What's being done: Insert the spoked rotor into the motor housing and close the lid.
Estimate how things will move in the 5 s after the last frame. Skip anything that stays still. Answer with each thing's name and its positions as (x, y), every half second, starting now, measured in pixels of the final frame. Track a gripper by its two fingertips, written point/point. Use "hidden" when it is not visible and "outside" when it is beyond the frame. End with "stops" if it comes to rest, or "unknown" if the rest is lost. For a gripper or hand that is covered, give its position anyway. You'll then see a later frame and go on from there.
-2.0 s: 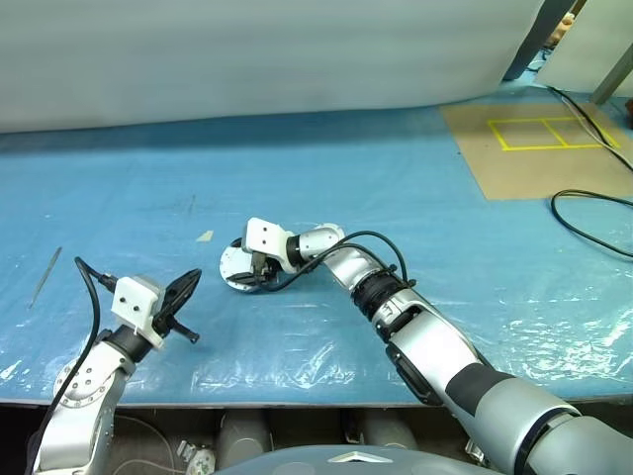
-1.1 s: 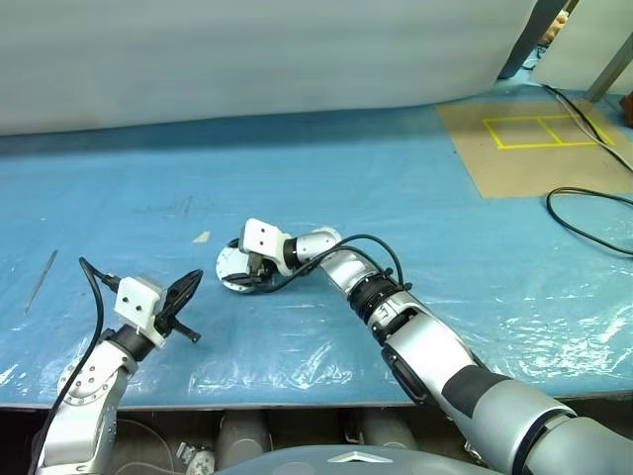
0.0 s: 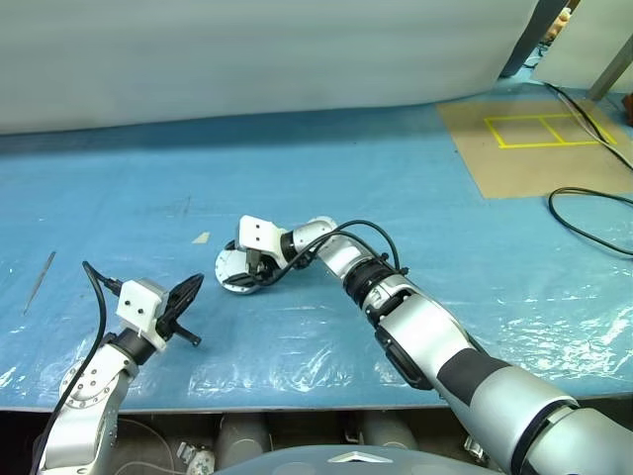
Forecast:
left gripper: (201, 274)/(204, 277) (201, 275)/(204, 278) (202, 273)/(205, 276) (224, 253)/(226, 257) (218, 272)/(220, 276) (210, 271)/(212, 274) (183, 285)/(185, 288) (185, 289)/(188, 292) (190, 284)/(193, 287) (197, 279)/(200, 282) (196, 279)/(199, 282)

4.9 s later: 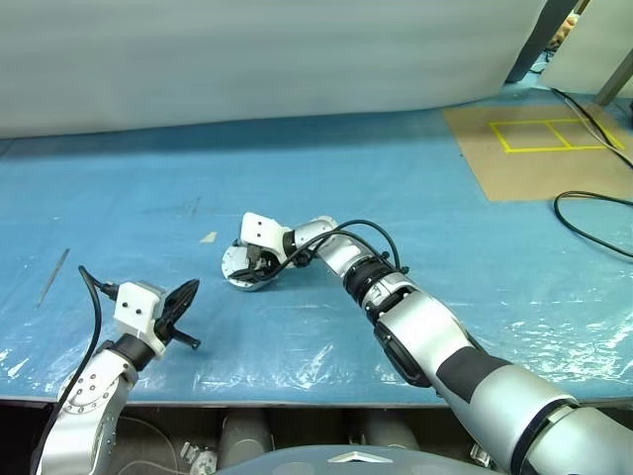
round silver lid: (245, 264) (250, 264) (252, 264) (254, 265) (250, 268) (247, 270) (246, 271) (257, 267) (263, 267) (261, 270) (252, 257)
silver motor housing: (248, 266) (253, 266) (255, 266) (256, 267) (253, 270) (250, 272) (249, 273) (258, 271) (264, 271) (262, 274) (253, 262)
left gripper: (196, 279)/(199, 282) (197, 278)/(200, 281) (200, 274)/(202, 277) (202, 271)/(204, 274) (206, 273)/(209, 276) (211, 275)/(214, 278) (226, 273)/(228, 276) (238, 265)/(240, 268) (243, 260)/(244, 264) (241, 263)/(242, 268) (232, 259)/(234, 263)
right gripper: (228, 276)/(232, 244) (232, 276)/(236, 244) (235, 276)/(238, 244) (238, 278)/(239, 246) (235, 281)/(236, 248) (231, 283)/(233, 251) (230, 284)/(231, 251) (240, 283)/(244, 247) (252, 282)/(258, 253) (262, 283)/(269, 273) (263, 254)/(269, 260)

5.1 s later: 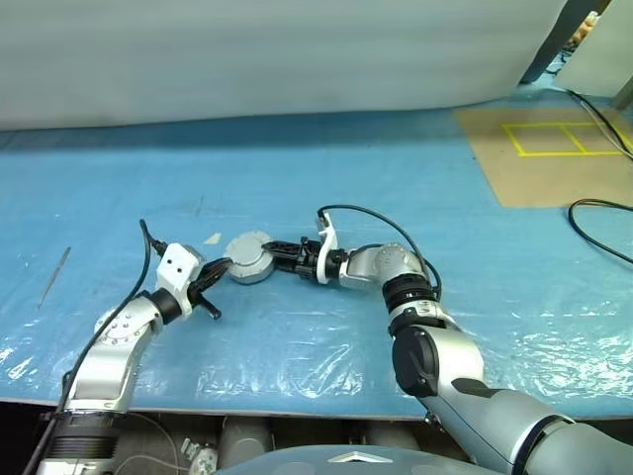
round silver lid: (249, 253) (249, 244) (242, 229) (241, 230) (241, 231) (236, 231) (233, 231) (222, 243) (219, 257) (221, 255) (226, 254)
silver motor housing: (250, 259) (250, 249) (243, 233) (242, 234) (242, 234) (237, 235) (234, 235) (224, 247) (221, 262) (222, 259) (226, 258)
left gripper: (230, 258)/(232, 262) (205, 226)/(207, 230) (197, 231)/(199, 235) (216, 234)/(217, 237) (228, 232)/(229, 236) (230, 235)/(231, 239) (198, 212)/(200, 216) (192, 213)/(194, 217) (201, 219)/(202, 224) (220, 240)/(221, 246) (229, 244)/(230, 249)
right gripper: (262, 246)/(269, 256) (264, 234)/(271, 247) (263, 231)/(264, 237) (260, 234)/(263, 237) (259, 232)/(262, 237) (255, 232)/(258, 237) (252, 231)/(255, 237) (245, 238)/(248, 246) (240, 259)/(244, 263) (240, 257)/(244, 261) (235, 249)/(250, 259)

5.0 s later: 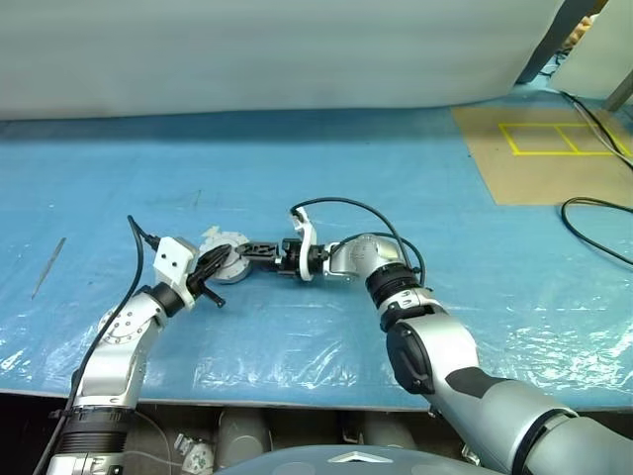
silver motor housing: (226, 258) (230, 258) (230, 261) (230, 265) (227, 267) (223, 269) (221, 270) (223, 264) stops
left gripper: (229, 244)/(230, 249) (225, 245)/(226, 249) (217, 246)/(219, 250) (216, 248)/(218, 253) (210, 248)/(212, 253) (203, 247)/(206, 252) (200, 246)/(203, 250) (177, 237)/(179, 241) (182, 234)/(184, 238) (189, 232)/(191, 236) (179, 243)/(181, 246)
right gripper: (235, 249)/(250, 259) (239, 241)/(258, 258) (236, 240)/(255, 258) (231, 241)/(252, 258) (230, 246)/(248, 260) (230, 253)/(243, 262) (228, 255)/(240, 263) (232, 237)/(241, 248) (234, 221)/(239, 230) (219, 229)/(228, 224) (194, 232)/(209, 214)

